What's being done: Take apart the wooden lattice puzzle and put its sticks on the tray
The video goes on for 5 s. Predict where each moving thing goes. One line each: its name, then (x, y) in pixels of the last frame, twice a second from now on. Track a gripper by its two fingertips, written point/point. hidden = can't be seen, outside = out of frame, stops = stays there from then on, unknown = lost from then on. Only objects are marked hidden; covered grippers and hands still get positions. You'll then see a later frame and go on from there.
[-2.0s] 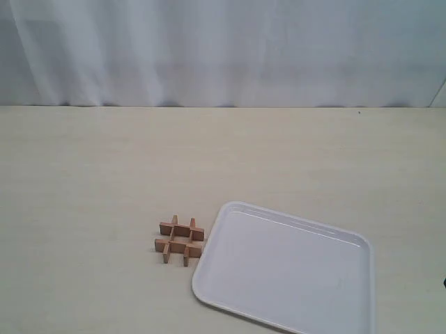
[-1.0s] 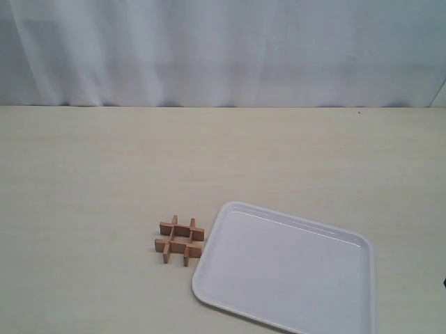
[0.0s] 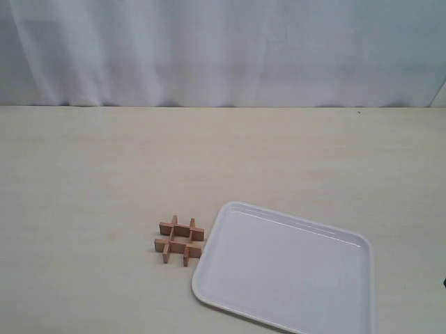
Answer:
notched wooden stick: (178, 248) (178, 248) (178, 248) (178, 248) (178, 248) (178, 248) (178, 248) (178, 248) (179, 242) (180, 238) (195, 205)
black robot gripper: outside (43, 148)/(43, 141) (65, 187)/(73, 178) (87, 227)/(103, 216) (109, 267)/(133, 253) (121, 274)/(146, 257) (125, 279)/(149, 262) (130, 280)/(153, 259) (130, 279)/(156, 248) (128, 275)/(155, 244) (145, 252)/(170, 217)

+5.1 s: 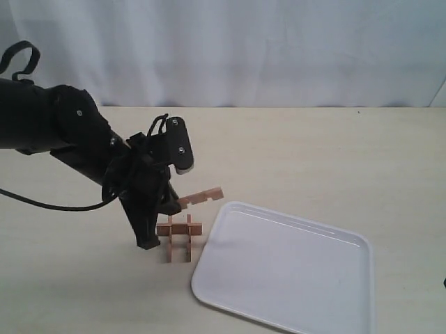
notched wooden stick: (199, 198) (307, 199) (323, 238) (321, 250) (322, 250) (313, 255) stops
black robot gripper: (150, 246)/(174, 211) (266, 255)/(279, 215) (300, 289)/(304, 249) (301, 299)/(305, 260) (302, 300)/(305, 260) (298, 303)/(302, 272) (223, 269)/(229, 242) (149, 234)/(156, 211) (141, 243)/(152, 224) (148, 252)/(159, 234) (153, 255)/(163, 235)

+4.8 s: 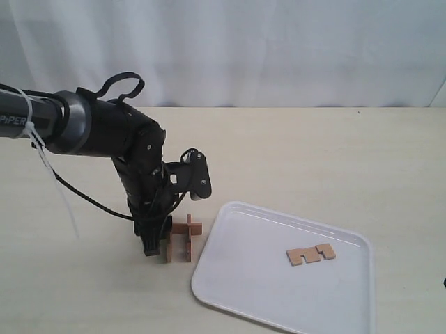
notched wooden stick: (179, 229) (180, 228) (179, 226) (179, 225) (207, 213) (242, 198) (277, 183) (279, 202) (272, 228) (269, 236) (269, 236)
black robot gripper: (152, 253)/(162, 235) (154, 257)/(163, 235) (153, 258)/(162, 235) (152, 259)/(162, 235) (182, 252)/(189, 224) (219, 244)/(223, 210) (256, 236)/(257, 197) (267, 247)/(260, 213) (272, 263)/(256, 237) (272, 264)/(250, 250) (230, 237)/(207, 233)

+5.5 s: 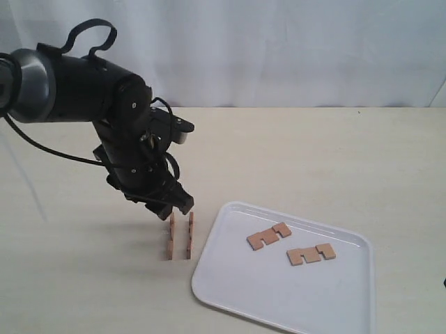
notched wooden stick: (171, 237) (171, 237) (171, 237) (171, 237) (166, 237) (205, 234) (244, 235) (236, 244) stops
black robot gripper: (187, 210)/(164, 217) (194, 214)/(170, 220) (201, 217)/(176, 223) (203, 221)/(174, 226) (205, 230)/(171, 230) (251, 241)/(214, 232) (293, 251)/(254, 235) (282, 257)/(245, 243) (280, 250)/(246, 244) (263, 221)/(238, 216) (246, 233)/(216, 230)

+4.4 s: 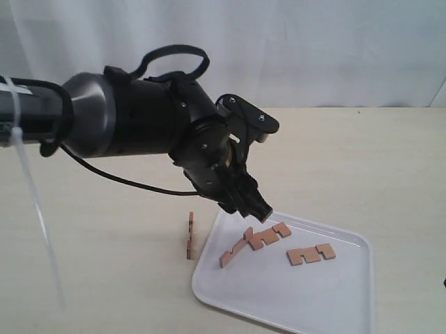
notched wooden stick: (190, 236) (190, 236) (190, 236) (190, 236) (197, 216) (238, 211) (285, 259) (286, 272) (287, 276) (288, 282) (288, 282)
black robot gripper: (267, 219)/(242, 213) (250, 231)/(221, 227) (237, 241)/(204, 239) (237, 242)/(203, 239) (243, 229)/(211, 223) (287, 233)/(265, 235) (332, 288)/(314, 296) (331, 299)/(314, 306) (325, 271)/(305, 281) (317, 236)/(294, 248) outside

